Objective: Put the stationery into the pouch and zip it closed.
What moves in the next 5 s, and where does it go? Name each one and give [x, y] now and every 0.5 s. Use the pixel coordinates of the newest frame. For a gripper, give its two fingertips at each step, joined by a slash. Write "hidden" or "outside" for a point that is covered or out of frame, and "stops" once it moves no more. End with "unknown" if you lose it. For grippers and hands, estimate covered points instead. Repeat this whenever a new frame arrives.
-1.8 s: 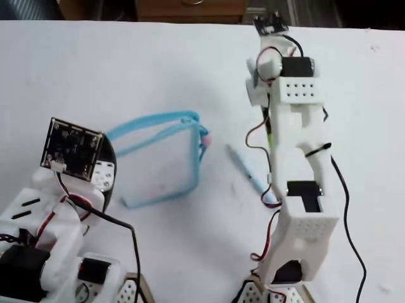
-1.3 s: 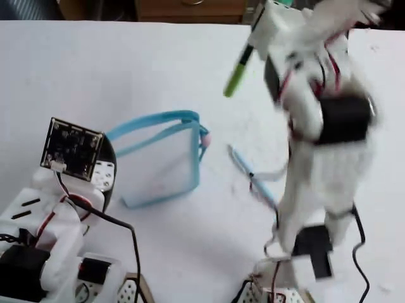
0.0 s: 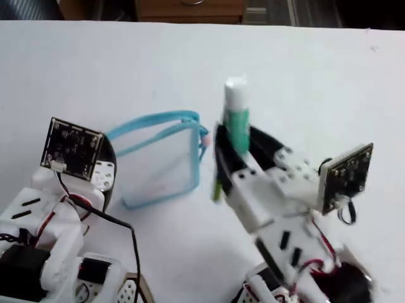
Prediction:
green and black pen: [220, 162] [183, 83] [165, 105] [164, 175] stops
green and white glue stick: [237, 122] [208, 84] [189, 118] [167, 143] [163, 131] [155, 116] [148, 106] [151, 111] [154, 116] [171, 166] [188, 215]
right gripper: [218, 125]/[230, 120] [180, 65]/[197, 60] [156, 90]/[170, 83] [137, 121]/[149, 108] [132, 109]/[141, 100] [126, 100]/[133, 95] [125, 99]/[133, 96] [131, 105]/[141, 102] [137, 112]/[148, 107] [162, 122]/[177, 115] [187, 132]/[206, 122]

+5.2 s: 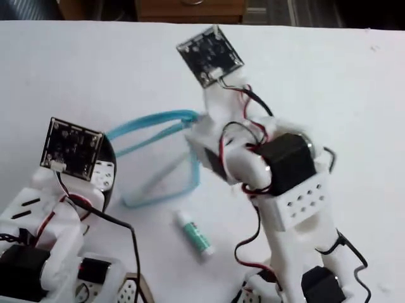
translucent blue-trimmed zipper pouch: [157, 159] [157, 159] [155, 156] [154, 154] stops
green and black pen: [164, 175] [164, 175] [161, 171] [160, 169] stops
green and white glue stick: [195, 235] [195, 235] [194, 235] [199, 232] [205, 228] [211, 225] [215, 224] [218, 216] [220, 184] [173, 135] [136, 100]
right gripper: [197, 136]/[218, 125] [205, 205]/[229, 190] [185, 224]/[206, 211] [185, 224]/[205, 212] [192, 222]/[212, 211] [199, 220]/[219, 210] [205, 221]/[222, 212] [209, 209]/[225, 202] [210, 175]/[229, 170] [161, 122]/[183, 115] [123, 82]/[147, 75]

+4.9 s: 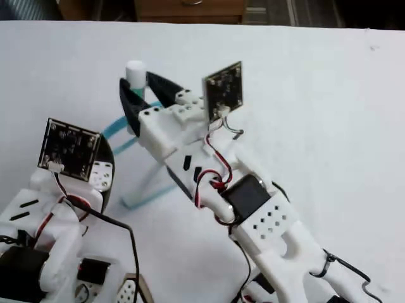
green and white glue stick: [135, 97] [140, 112] [140, 147] [139, 187] stops
light blue pen: hidden hidden hidden hidden hidden hidden hidden [234, 90] [176, 71] [154, 80] [140, 70]
right gripper: [122, 79]/[147, 72] [125, 97]/[148, 89] [160, 87]/[191, 76] [202, 70]/[244, 56] [232, 170]/[259, 155] [238, 170]/[254, 160] [241, 150]/[251, 145] [228, 73]/[244, 71] [171, 52]/[189, 49] [144, 62]/[161, 57] [129, 52]/[146, 47]

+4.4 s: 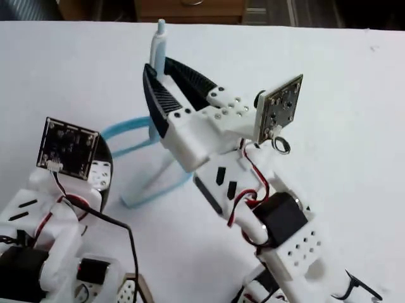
light blue pen: [157, 82] [143, 72] [141, 84] [147, 110] [153, 136] [158, 151] [162, 159] stops
right gripper: [147, 64]/[164, 59] [132, 54]/[149, 49] [139, 57]/[161, 49] [162, 68]/[192, 55] [185, 79]/[223, 61] [184, 96]/[223, 77] [168, 118]/[203, 100] [160, 132]/[193, 115] [164, 136]/[196, 120] [213, 136]/[247, 120] [236, 138]/[274, 120]

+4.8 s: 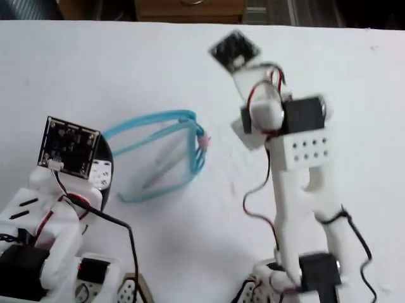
translucent blue-trimmed zipper pouch: [154, 156] [154, 155] [154, 155] [151, 154] [148, 153] [146, 151] [143, 146] stops
green and black pen: [163, 170] [163, 170] [163, 169] [162, 169] [159, 167] [157, 166] [152, 164] stops
green and white glue stick: [139, 184] [139, 184] [139, 184] [138, 183] [136, 182] [135, 181] stops
light blue pen: [165, 162] [164, 161] [164, 160] [161, 159] [158, 157] [157, 155] [152, 152] [151, 151] hidden hidden hidden
left gripper: [97, 138]/[102, 137] [97, 138]/[102, 137] [97, 138]/[102, 137] [93, 137]/[97, 136] [88, 137]/[93, 136] stops
right gripper: [244, 136]/[280, 120] [225, 141]/[266, 121] [210, 141]/[254, 121] [202, 145]/[245, 126] [195, 149]/[244, 126] [174, 156]/[227, 125] [160, 139]/[218, 112] [142, 111]/[208, 86] [115, 94]/[194, 57] [107, 73]/[168, 37] [133, 87]/[161, 55]

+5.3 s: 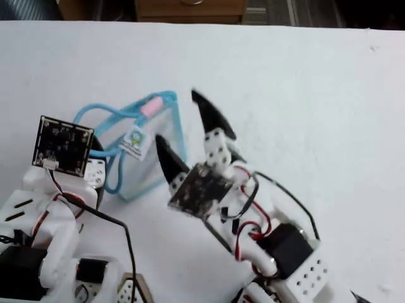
translucent blue-trimmed zipper pouch: [142, 145] [142, 145] [142, 145] [142, 145] [142, 145] [143, 146] [144, 146] [145, 146] [148, 148] [154, 156] [159, 169]
green and black pen: [153, 165] [153, 165] [153, 165] [153, 165] hidden hidden hidden hidden [156, 167] [162, 172] [163, 184]
green and white glue stick: [132, 180] [132, 180] [132, 180] [132, 180] [132, 180] hidden [132, 180] [133, 180] [135, 181] [141, 183] [149, 191]
light blue pen: [152, 152] [152, 152] [152, 152] [152, 152] [152, 152] hidden hidden hidden [157, 155] [162, 166] [163, 194]
left gripper: [89, 138]/[94, 136] [89, 138]/[94, 136] [89, 138]/[94, 136] [89, 138]/[94, 136] [89, 138]/[94, 136] [92, 138]/[96, 137] [93, 138]/[98, 137] [94, 138]/[98, 137] [95, 136]/[99, 134] [94, 123]/[105, 122] [80, 97]/[116, 97]
right gripper: [158, 134]/[193, 90] [150, 151]/[188, 102] [128, 156]/[163, 103] [121, 151]/[156, 92] [116, 135]/[161, 81] [98, 122]/[146, 67] [91, 110]/[113, 83] [109, 78]/[114, 71] [150, 34]/[157, 29] [191, 1]/[199, 0] [189, 4]/[196, 0]

